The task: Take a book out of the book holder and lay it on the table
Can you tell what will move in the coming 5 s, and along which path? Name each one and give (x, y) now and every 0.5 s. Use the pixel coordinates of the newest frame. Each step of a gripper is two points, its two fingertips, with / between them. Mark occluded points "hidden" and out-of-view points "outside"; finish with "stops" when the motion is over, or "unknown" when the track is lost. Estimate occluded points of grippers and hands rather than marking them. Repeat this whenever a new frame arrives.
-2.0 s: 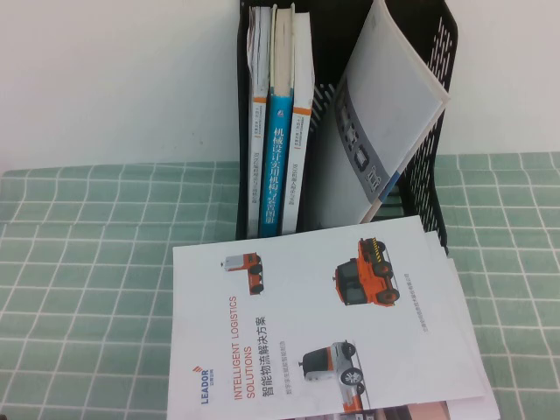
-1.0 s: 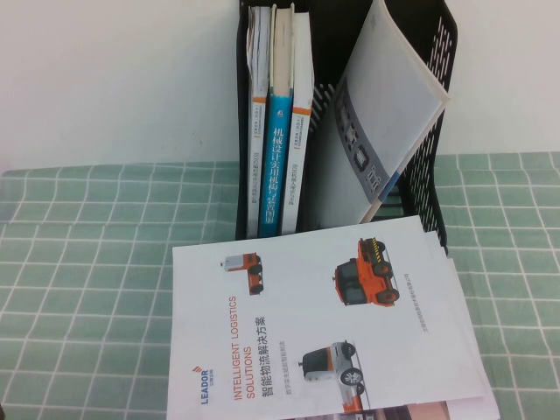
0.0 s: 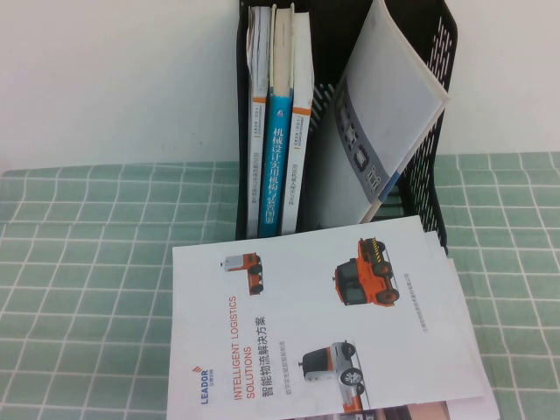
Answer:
white brochure with gray stripe: (372, 123) (372, 123) (372, 123) (372, 123) (372, 123) (372, 123) (372, 123) (371, 123) (362, 123) (332, 124) (327, 124)
robot's left gripper: outside outside outside outside (189, 110)/(189, 110) (407, 107)/(407, 107) (422, 305)/(422, 305) (399, 180)/(399, 180) (457, 115)/(457, 115) (390, 115)/(390, 115) (386, 117)/(386, 117)
robot's right gripper: outside outside outside outside outside outside (545, 242)/(545, 242) (481, 241)/(481, 241) (459, 174)/(460, 173) (416, 170)/(450, 154) (389, 177)/(419, 166)

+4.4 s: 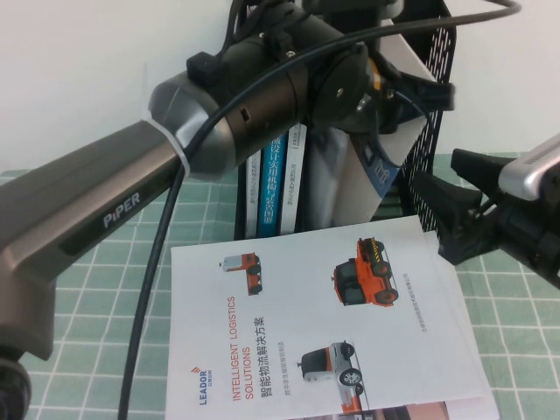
brochure with desert photo cover: (380, 124) (378, 126) (377, 129) (402, 98) (426, 80) (370, 195) (329, 289) (345, 302) (350, 310) (350, 312) (341, 313)
white brochure with gray stripe: (333, 124) (328, 124) (324, 124) (333, 124) (349, 125) (359, 126) (368, 127) (371, 122) stops
robot's left gripper: (394, 114)/(395, 114) (387, 117)/(387, 117) (377, 119)/(377, 119) (354, 13)/(354, 13) outside outside outside outside outside (85, 173)/(85, 173) (130, 246)/(130, 246)
robot's right gripper: (416, 178)/(449, 160) (396, 181)/(426, 170) (371, 154)/(385, 149) (393, 124)/(394, 124) (432, 0)/outside (365, 258)/(365, 257) (322, 322)/(321, 321) (307, 366)/(307, 319) (293, 362)/(292, 328) (509, 254)/(510, 253) (464, 320)/(464, 320)

